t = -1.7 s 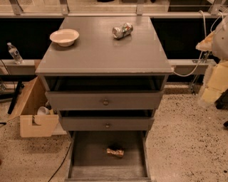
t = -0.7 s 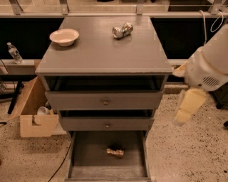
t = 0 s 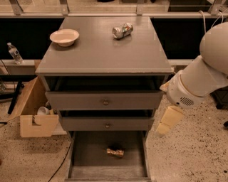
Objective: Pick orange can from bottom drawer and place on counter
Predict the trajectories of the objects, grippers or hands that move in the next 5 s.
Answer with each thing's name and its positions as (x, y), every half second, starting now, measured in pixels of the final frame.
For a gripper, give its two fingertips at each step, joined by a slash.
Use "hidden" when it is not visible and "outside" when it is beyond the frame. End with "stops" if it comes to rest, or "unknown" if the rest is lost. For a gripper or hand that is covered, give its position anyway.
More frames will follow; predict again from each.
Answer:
robot gripper: (160, 88)/(159, 135) (152, 103)/(152, 146) (145, 117)/(146, 157) (143, 123)/(143, 160) (141, 129)/(140, 163) (139, 134)/(138, 165) (139, 137)/(135, 166) (137, 139)/(131, 168) (133, 140)/(128, 168) (128, 141)/(124, 168) (125, 141)/(121, 167)

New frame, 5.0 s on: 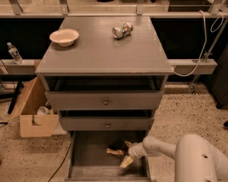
orange can: (115, 152) (115, 152) (113, 154) (112, 154) (117, 153) (122, 152) (125, 151) (128, 147) (133, 138) (134, 135) (143, 123)
robot gripper: (125, 141)/(121, 167) (121, 143)/(118, 167) (117, 146)/(115, 164) (115, 148)/(114, 160) (120, 147)/(119, 160) (124, 146)/(125, 160) (126, 144)/(127, 159) (129, 140)/(131, 155) (134, 128)/(137, 146) (135, 125)/(138, 144) (144, 112)/(149, 133)

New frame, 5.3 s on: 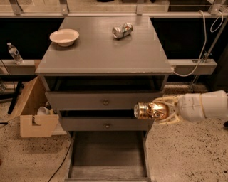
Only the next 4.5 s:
orange can: (151, 111) (154, 102) (154, 90) (150, 65) (141, 39) (131, 36) (122, 39) (120, 43) (120, 45) (121, 47)
robot gripper: (153, 101)/(158, 123) (156, 91)/(161, 114) (156, 79)/(160, 102) (153, 54)/(155, 78) (147, 30)/(145, 52) (137, 28)/(135, 46) (129, 31)/(125, 48) (129, 33)/(125, 51) (138, 28)/(132, 53) (146, 24)/(139, 54)

